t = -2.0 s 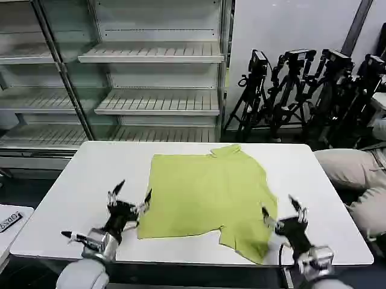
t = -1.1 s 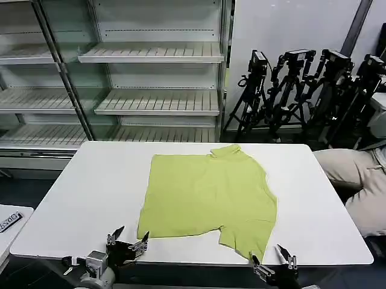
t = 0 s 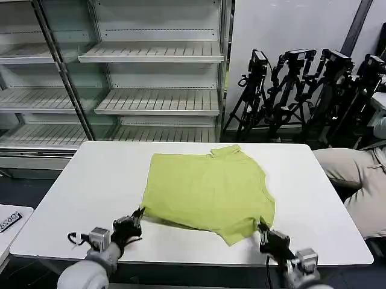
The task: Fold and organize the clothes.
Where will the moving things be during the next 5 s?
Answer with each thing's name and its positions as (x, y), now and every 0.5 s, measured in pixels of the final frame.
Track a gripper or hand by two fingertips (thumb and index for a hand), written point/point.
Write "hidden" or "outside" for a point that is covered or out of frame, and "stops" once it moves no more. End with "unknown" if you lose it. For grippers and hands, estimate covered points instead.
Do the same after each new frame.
lime green T-shirt: (210, 191) (209, 180) (209, 179) (209, 179) (209, 179) (205, 190) (201, 200) (201, 206) (201, 213) stops
robot's left gripper: (144, 205)/(145, 205) (151, 182)/(151, 183) (142, 178)/(160, 181) (149, 188)/(149, 188) (147, 197)/(147, 197) (144, 203)/(144, 203) (135, 224)/(138, 225) (118, 217)/(140, 223) (128, 187)/(149, 193) (133, 173)/(150, 177) (139, 173)/(140, 173)
robot's right gripper: (255, 204)/(255, 204) (252, 180)/(252, 180) (242, 179)/(261, 176) (258, 190)/(267, 188) (263, 199)/(263, 199) (263, 208)/(263, 208) (267, 230)/(267, 230) (259, 226)/(283, 220) (244, 178)/(264, 175) (230, 161)/(248, 160) (234, 163)/(234, 163)

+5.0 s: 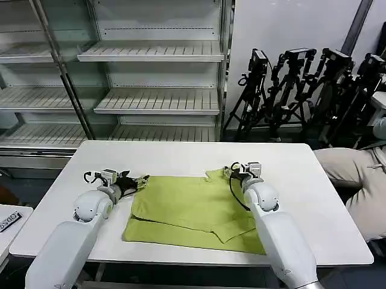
lime green T-shirt: (201, 213) (201, 213) (200, 212) (197, 213) (195, 217) (195, 221) (196, 222) (196, 222) (196, 222) (186, 219) (169, 216)
robot's left gripper: (139, 173)/(140, 173) (142, 175)/(142, 175) (143, 175)/(143, 175) (138, 175)/(138, 175) (137, 186)/(138, 186) (137, 195)/(137, 195) (125, 195)/(144, 201) (128, 203)/(143, 205) (136, 211)/(137, 211) (132, 208)/(132, 208) (85, 186)/(85, 186)
robot's right gripper: (234, 163)/(234, 163) (232, 166)/(232, 166) (232, 165)/(232, 165) (236, 165)/(236, 165) (242, 181)/(242, 181) (246, 192)/(246, 192) (241, 196)/(262, 192) (244, 199)/(267, 194) (245, 201)/(268, 195) (247, 200)/(270, 195) (248, 198)/(271, 193)

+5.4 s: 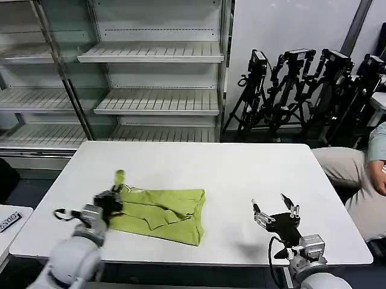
lime green T-shirt: (156, 213) (167, 214) (167, 215) (167, 215) (166, 214) (170, 215) (152, 211) (104, 198) (114, 195) (164, 198) (191, 199)
human hand: (385, 184)/(384, 194) (385, 184)/(384, 194) (385, 181)/(384, 193) (374, 164)/(370, 170) stops
robot's left gripper: (119, 184)/(119, 184) (175, 196)/(175, 196) (179, 191)/(201, 199) (145, 189)/(166, 193) (140, 202)/(141, 202) (146, 208)/(147, 208) (148, 200)/(149, 200) (71, 175)/(72, 175) (130, 184)/(131, 184) (183, 173)/(185, 173) (201, 167)/(223, 170)
robot's right gripper: (252, 196)/(277, 191) (252, 195)/(277, 190) (252, 195)/(276, 190) (252, 195)/(276, 190) (251, 195)/(276, 190) (251, 196)/(275, 191) (252, 193)/(276, 188) (247, 187)/(272, 182) (253, 188)/(277, 183) (259, 176)/(284, 170) (270, 164)/(295, 159)

